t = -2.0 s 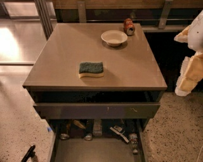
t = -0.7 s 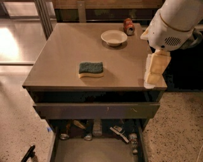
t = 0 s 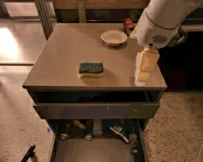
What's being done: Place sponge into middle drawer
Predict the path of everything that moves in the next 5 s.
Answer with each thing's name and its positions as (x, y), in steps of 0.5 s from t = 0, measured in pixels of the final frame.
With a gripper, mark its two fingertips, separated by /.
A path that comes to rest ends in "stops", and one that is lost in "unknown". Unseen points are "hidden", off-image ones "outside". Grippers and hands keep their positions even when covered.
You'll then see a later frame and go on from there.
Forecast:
robot gripper: (140, 84)/(131, 37) (133, 85)/(123, 40) (124, 82)/(115, 41) (114, 76)/(107, 40) (111, 74)/(104, 39) (106, 79)/(99, 45) (105, 80)/(97, 47) (96, 77)/(89, 45) (93, 76)/(86, 44) (95, 79)/(88, 48) (95, 79)/(88, 50)

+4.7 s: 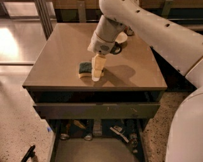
green and yellow sponge: (91, 70) (91, 70) (91, 70) (91, 70) (91, 70) (92, 71) (92, 71) (93, 70) (96, 66) (100, 61) (101, 62)
robot gripper: (95, 80)/(88, 49) (95, 79)/(88, 51) (94, 79)/(88, 53) (92, 79)/(86, 58) (89, 79)/(85, 63) (90, 78)/(86, 65) (90, 78)/(86, 65) (92, 77)/(86, 64) (95, 73)/(89, 59) (98, 69)/(92, 54) (100, 70)/(93, 53)

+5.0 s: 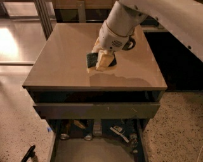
green and yellow sponge: (101, 62) (110, 69) (119, 79) (124, 88) (124, 93) (124, 109) (123, 117) (122, 121) (120, 125) (120, 128) (120, 131)
robot gripper: (100, 70)/(93, 53) (108, 77)/(102, 60) (116, 88)/(110, 69) (122, 97)/(115, 78) (122, 102)/(115, 83) (122, 118)/(115, 98) (122, 127)/(115, 106) (121, 131)/(114, 110) (118, 134)/(112, 114) (118, 137)/(112, 117) (118, 140)/(112, 120)

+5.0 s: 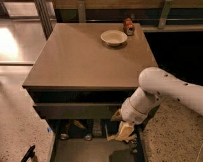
green and yellow sponge: (120, 131) (119, 135) (118, 140) (116, 144) (115, 147) (120, 153) (120, 154) (120, 155) (118, 157) (118, 157) (118, 159)
robot gripper: (118, 140)/(112, 120) (118, 144)/(112, 125) (117, 149)/(111, 130) (115, 152)/(109, 134) (114, 155)/(108, 137) (119, 161)/(114, 141) (119, 161)/(114, 143) (119, 161)/(113, 145) (117, 161)/(112, 146) (118, 161)/(112, 146) (118, 161)/(112, 148)

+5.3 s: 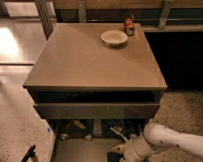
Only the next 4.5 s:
green and yellow sponge: (118, 161) (117, 161) (116, 161) (115, 160) (114, 159) (114, 160) (113, 161) stops
robot gripper: (118, 161)/(112, 150) (117, 161)/(112, 150) (116, 161)/(110, 150) (115, 161)/(109, 149) (114, 161)/(108, 149) (113, 161)/(108, 151) (113, 161)/(108, 154) stops

